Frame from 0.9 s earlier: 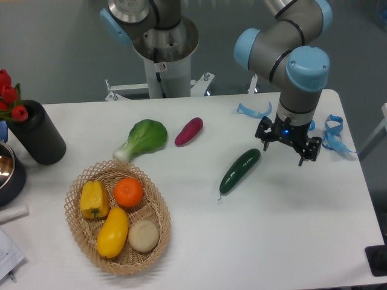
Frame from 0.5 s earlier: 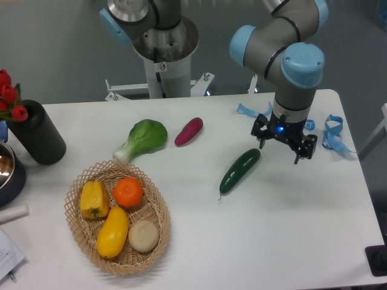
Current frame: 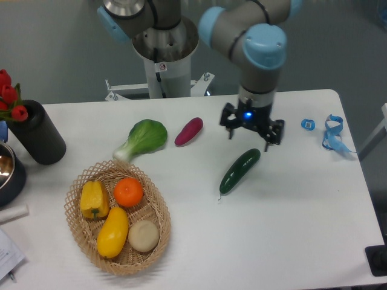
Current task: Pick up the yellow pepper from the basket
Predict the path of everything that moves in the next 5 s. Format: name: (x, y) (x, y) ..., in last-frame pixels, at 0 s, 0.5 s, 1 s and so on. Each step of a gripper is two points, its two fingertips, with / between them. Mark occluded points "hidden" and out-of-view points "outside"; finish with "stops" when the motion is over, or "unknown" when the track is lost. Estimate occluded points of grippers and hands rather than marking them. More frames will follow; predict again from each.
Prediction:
yellow bell pepper: (94, 199) (94, 199) (94, 199) (94, 199) (94, 199) (94, 199) (94, 199) (94, 199) (100, 200) (110, 200) (181, 194)
gripper: (265, 148)/(233, 135) (224, 154)/(188, 150) (167, 173)/(130, 172) (127, 185)/(91, 185) (119, 195)/(84, 194) (114, 199)/(79, 198) (111, 201)/(76, 200) (105, 203)/(83, 202) (92, 203)/(92, 203) (107, 200)/(107, 200) (187, 197)/(187, 197)

